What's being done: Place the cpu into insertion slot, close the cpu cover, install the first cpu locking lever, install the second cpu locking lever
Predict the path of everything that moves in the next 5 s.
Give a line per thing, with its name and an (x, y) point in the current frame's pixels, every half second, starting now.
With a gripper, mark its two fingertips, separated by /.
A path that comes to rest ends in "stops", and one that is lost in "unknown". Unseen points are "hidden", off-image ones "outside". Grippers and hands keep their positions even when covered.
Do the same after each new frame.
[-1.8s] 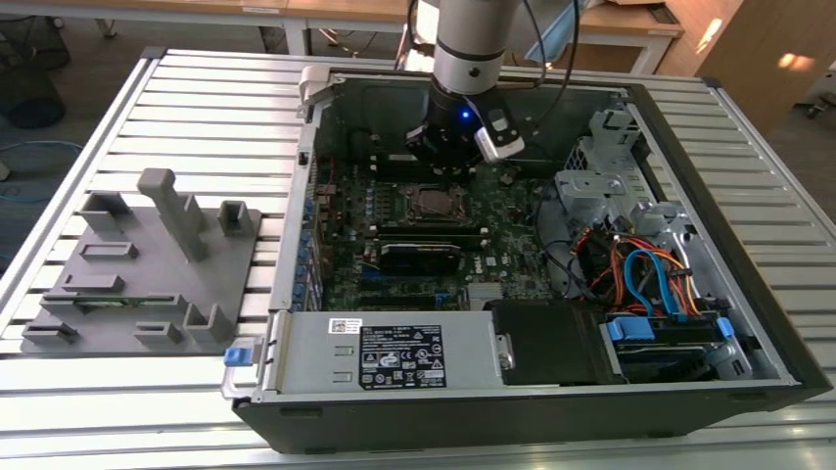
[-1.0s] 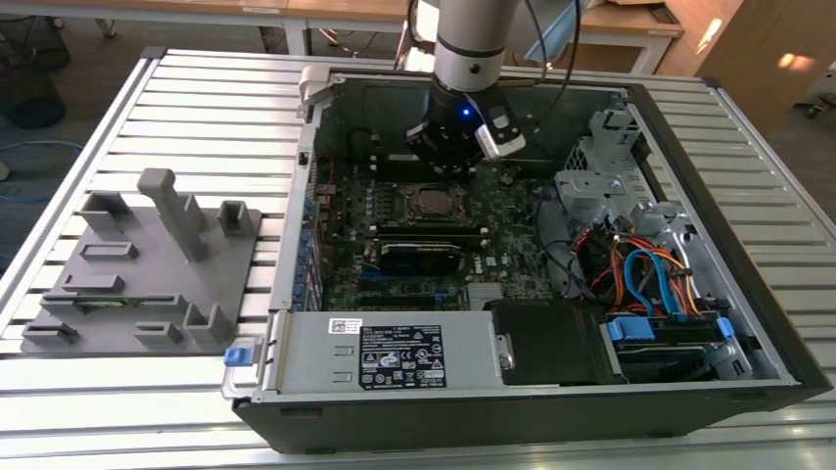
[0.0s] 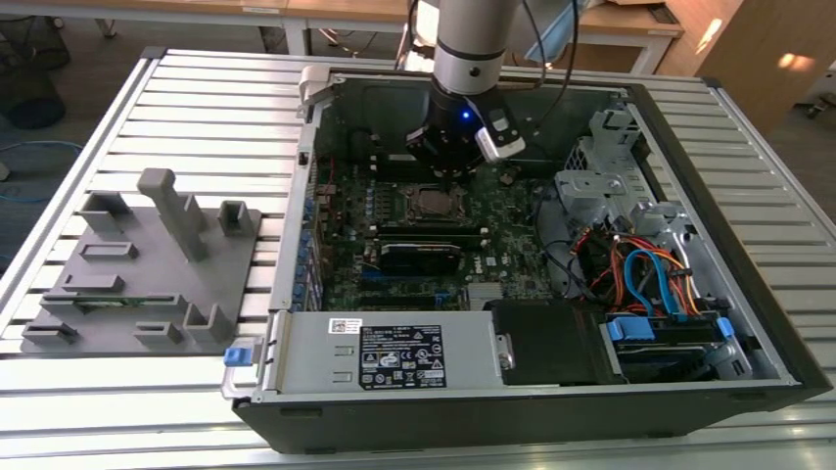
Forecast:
gripper: (446, 190)/(446, 190) (447, 189)/(446, 189) (447, 185)/(446, 185) (442, 182)/(442, 182) (438, 178)/(438, 178) (433, 176)/(433, 176) (432, 174)/(432, 174) (433, 173)/(432, 173) (435, 172)/(435, 172) stops

